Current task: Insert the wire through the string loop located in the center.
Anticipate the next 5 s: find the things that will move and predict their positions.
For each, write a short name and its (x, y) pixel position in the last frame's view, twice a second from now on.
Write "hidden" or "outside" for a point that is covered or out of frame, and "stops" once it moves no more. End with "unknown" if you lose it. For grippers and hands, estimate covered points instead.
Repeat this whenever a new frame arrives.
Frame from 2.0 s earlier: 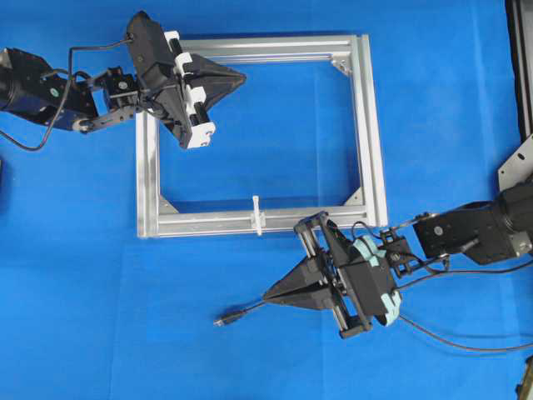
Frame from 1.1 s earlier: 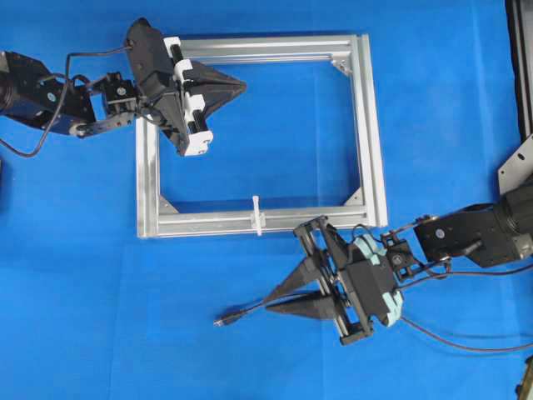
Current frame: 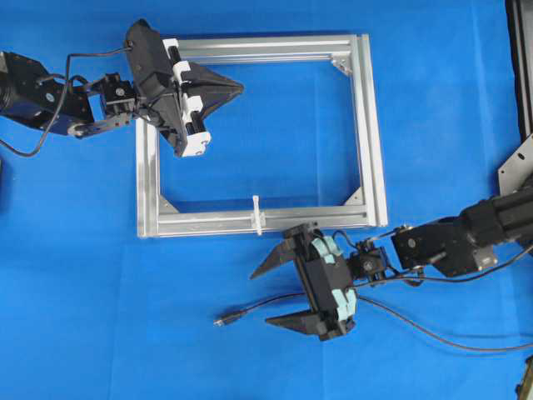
black wire with USB plug: (373, 310) (373, 310) (372, 305) (372, 306) (373, 305) (373, 304) (374, 303) (374, 302) (374, 302) (374, 302) (386, 298)
robot's right gripper: (272, 297) (267, 302) (266, 297) (267, 301) (269, 301) (276, 299) (276, 299) (276, 299) (276, 299) (276, 299) (292, 293)

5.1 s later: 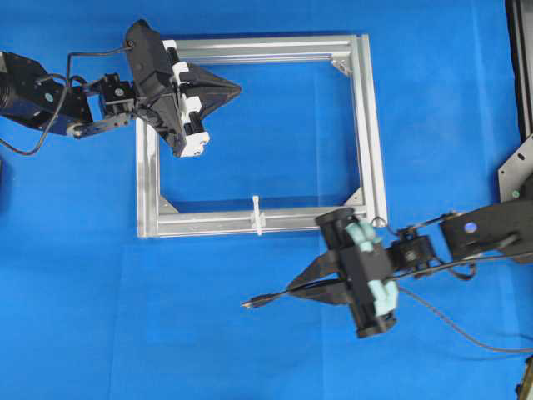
black wire with USB plug: (389, 297) (410, 284) (408, 267) (408, 241) stops
robot's right gripper: (303, 290) (339, 277) (334, 257) (331, 215) stops

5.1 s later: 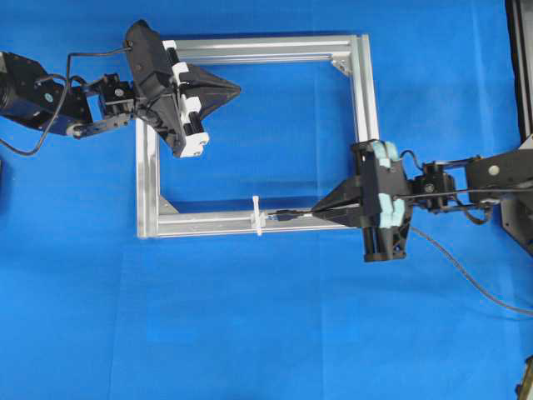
black wire with USB plug: (406, 238) (391, 239) (376, 244) stops
robot's left gripper: (226, 92) (226, 92) (226, 92) (219, 119) (211, 199) (214, 204) (216, 205) (224, 214) (227, 210) stops
robot's right gripper: (327, 212) (297, 215) (272, 217) stops

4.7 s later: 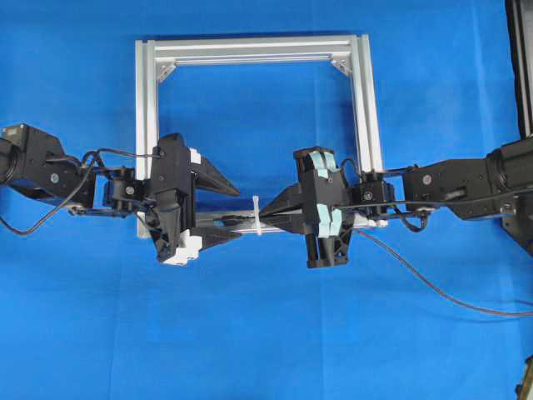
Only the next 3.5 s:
black wire with USB plug: (376, 244) (376, 243) (376, 241) (376, 241) (376, 241) (350, 249) (335, 254) (322, 258)
robot's left gripper: (227, 210) (226, 210) (226, 212) (226, 211) (226, 211) (186, 210) (126, 205) (121, 204)

